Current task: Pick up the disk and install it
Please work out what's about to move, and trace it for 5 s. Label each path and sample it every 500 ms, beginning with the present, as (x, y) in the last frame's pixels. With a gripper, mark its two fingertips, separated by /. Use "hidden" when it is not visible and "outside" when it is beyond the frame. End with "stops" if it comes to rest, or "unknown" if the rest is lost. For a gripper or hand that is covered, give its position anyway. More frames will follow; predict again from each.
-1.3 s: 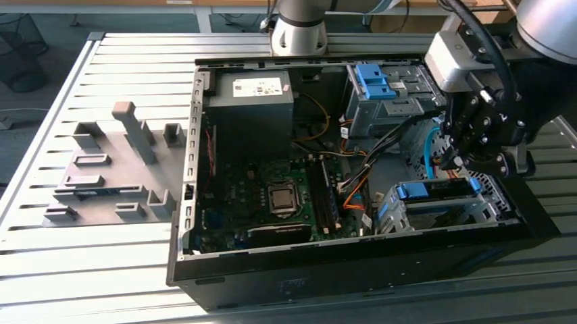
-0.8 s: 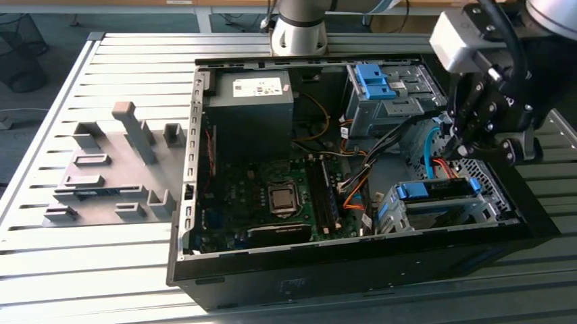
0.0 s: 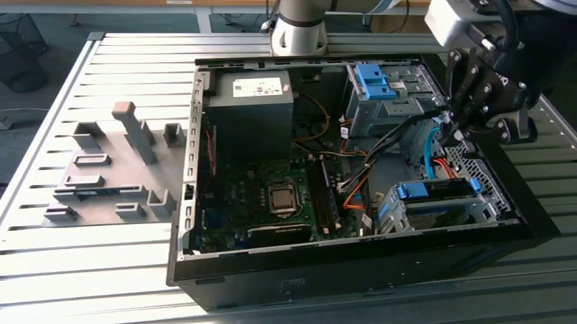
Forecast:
gripper: (451, 141)/(451, 141) (447, 135)/(447, 136) (446, 129)/(446, 129) (444, 123)/(444, 124) (442, 119)/(442, 119) (444, 119)/(444, 120) (439, 113)/(444, 120) (440, 115)/(444, 123) (442, 120)/(447, 128) (443, 124)/(448, 131) (441, 128)/(445, 135)

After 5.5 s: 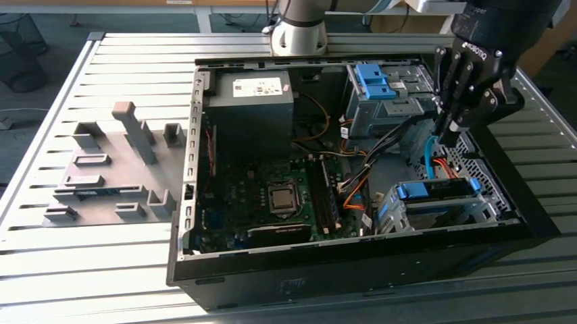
gripper: (444, 134)/(449, 141) (443, 139)/(448, 145) (444, 144)/(446, 147) (446, 152)/(448, 155) (444, 153)/(446, 157) (442, 155)/(444, 159) (443, 161)/(445, 164) (442, 160)/(444, 164) (442, 160)/(444, 164) (442, 160)/(444, 164) (439, 154)/(440, 158)

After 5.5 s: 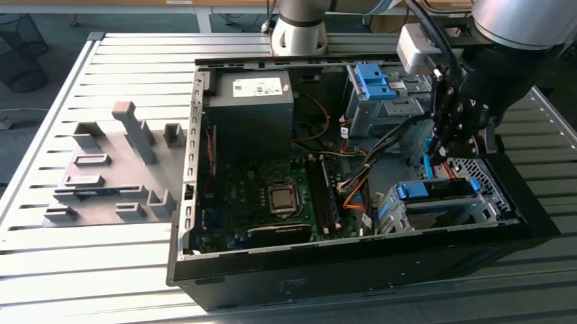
gripper: (438, 153)/(440, 157) (438, 153)/(439, 157) (437, 153)/(438, 156) (439, 160)/(440, 164) (438, 164)/(440, 167) (441, 170)/(443, 174) (442, 173)/(443, 177) stops

